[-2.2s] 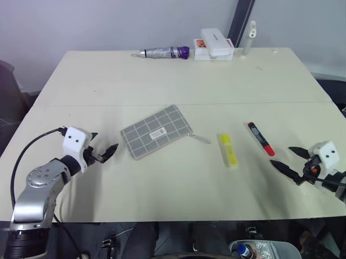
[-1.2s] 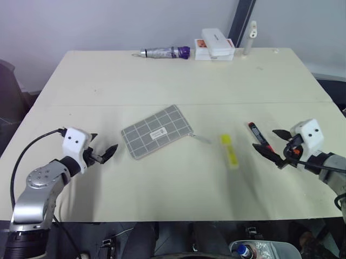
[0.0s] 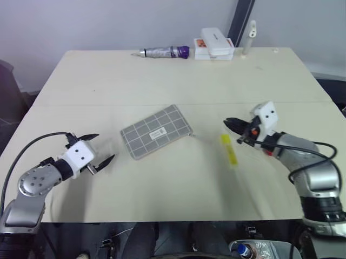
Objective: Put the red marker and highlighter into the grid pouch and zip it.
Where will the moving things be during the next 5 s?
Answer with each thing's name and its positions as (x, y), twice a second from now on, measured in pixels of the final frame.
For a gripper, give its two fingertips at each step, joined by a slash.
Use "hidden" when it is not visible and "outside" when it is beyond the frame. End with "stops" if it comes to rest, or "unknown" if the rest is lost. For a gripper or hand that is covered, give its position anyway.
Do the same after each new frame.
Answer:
grey grid zipper pouch: (156, 132) (156, 132) (156, 132) (155, 132) (152, 131) (152, 124) (156, 113) (162, 111) (161, 115) (161, 119) (166, 117)
left gripper: (99, 134)/(115, 155) (109, 133)/(121, 155) (120, 130)/(128, 153) (127, 128)/(133, 151) (134, 131)/(136, 149) (138, 135)/(137, 141) (138, 123)/(139, 127) (143, 120)/(145, 124) (145, 122)/(147, 126) (147, 124)/(149, 128) (150, 128)/(151, 132)
right gripper: (223, 121)/(227, 118) (208, 123)/(210, 121) (191, 124)/(193, 122) (185, 124)/(188, 121) (183, 123)/(186, 121) (190, 117)/(195, 113) (199, 109)/(211, 100) (187, 114)/(198, 105) (178, 122)/(185, 115) (168, 129)/(172, 125) (177, 121)/(179, 119)

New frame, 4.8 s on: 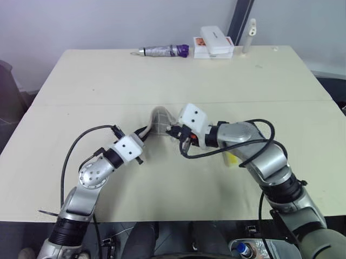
grey grid zipper pouch: (162, 120) (171, 117) (173, 122) (173, 119) (168, 111) (170, 114) (182, 124) (187, 121) (189, 121) (188, 115) (185, 112)
left gripper: (148, 126)/(150, 130) (154, 131)/(155, 136) (163, 134)/(163, 139) (170, 136)/(169, 142) (173, 137)/(172, 143) (172, 136)/(172, 141) (174, 132)/(174, 138) (176, 131)/(176, 137) (178, 131)/(178, 136) (170, 125)/(172, 129) (161, 121)/(163, 126)
right gripper: (165, 132)/(167, 128) (187, 117)/(189, 114) (187, 125)/(189, 122) (181, 136)/(183, 134) (178, 143)/(180, 140) (182, 136)/(184, 133) (193, 126)/(195, 123) (182, 135)/(184, 133) (175, 142)/(177, 139) (188, 139)/(197, 113) (225, 131)/(228, 128)

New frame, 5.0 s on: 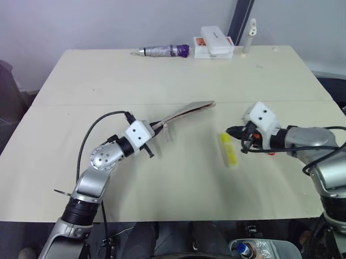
grey grid zipper pouch: (185, 112) (185, 114) (186, 115) (186, 115) (188, 113) (189, 112) (191, 116) (194, 125) (192, 127) (191, 115) (192, 111)
yellow highlighter: (229, 151) (229, 151) (229, 151) (227, 141) (223, 124) (222, 125) (220, 128) (213, 131) (205, 129) (199, 114) (197, 108)
red and black marker: (261, 139) (261, 139) (261, 139) (261, 139) (261, 139) hidden hidden hidden (261, 139) (261, 139) (250, 133)
left gripper: (161, 121)/(163, 126) (164, 123)/(165, 128) (165, 123)/(166, 128) (165, 124)/(166, 128) (167, 121)/(167, 127) (168, 121)/(168, 126) (172, 125)/(171, 130) (176, 133)/(175, 138) (177, 132)/(175, 138) (171, 122)/(172, 127) (171, 119)/(172, 123)
right gripper: (225, 131)/(228, 128) (228, 151)/(237, 145) (222, 160)/(236, 149) (231, 154)/(237, 148) (227, 138)/(234, 131) (226, 138)/(233, 130) (224, 142)/(232, 132) (219, 147)/(230, 131) (224, 144)/(237, 126) (249, 146)/(261, 138) (251, 141)/(256, 138)

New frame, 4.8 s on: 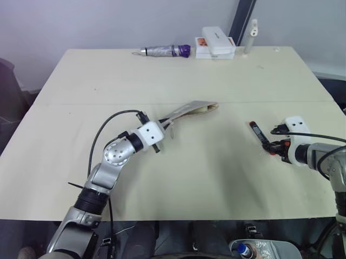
grey grid zipper pouch: (190, 110) (195, 113) (196, 118) (200, 131) (204, 110) (204, 93) (199, 94) (193, 99) (188, 104) (191, 107) (191, 112)
red and black marker: (262, 138) (231, 125) (228, 132) (215, 137) (206, 109) hidden hidden hidden hidden hidden hidden
left gripper: (169, 118)/(170, 122) (175, 119)/(175, 124) (178, 123)/(178, 128) (188, 138)/(186, 142) (180, 117)/(182, 121) (179, 103)/(183, 106) (177, 103)/(180, 106) (173, 106)/(176, 109) (171, 109)/(174, 112) (172, 112)/(175, 114) (169, 114)/(173, 116)
right gripper: (262, 146)/(268, 144) (235, 133)/(240, 129) (232, 140)/(236, 135) (213, 139)/(217, 135) (217, 137)/(227, 117) (191, 128)/(208, 111) (198, 116)/(210, 106) (215, 104)/(219, 100) (195, 119)/(202, 112) (179, 124)/(184, 118) (200, 112)/(202, 110)

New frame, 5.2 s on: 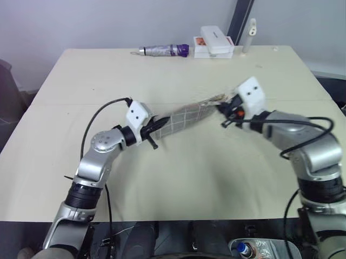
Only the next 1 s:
grey grid zipper pouch: (189, 115) (181, 116) (188, 132)
left gripper: (167, 114)/(170, 117) (160, 122)/(163, 125) (114, 120)/(130, 129)
right gripper: (215, 106)/(218, 104) (231, 112)/(239, 106) (237, 126)/(251, 114)

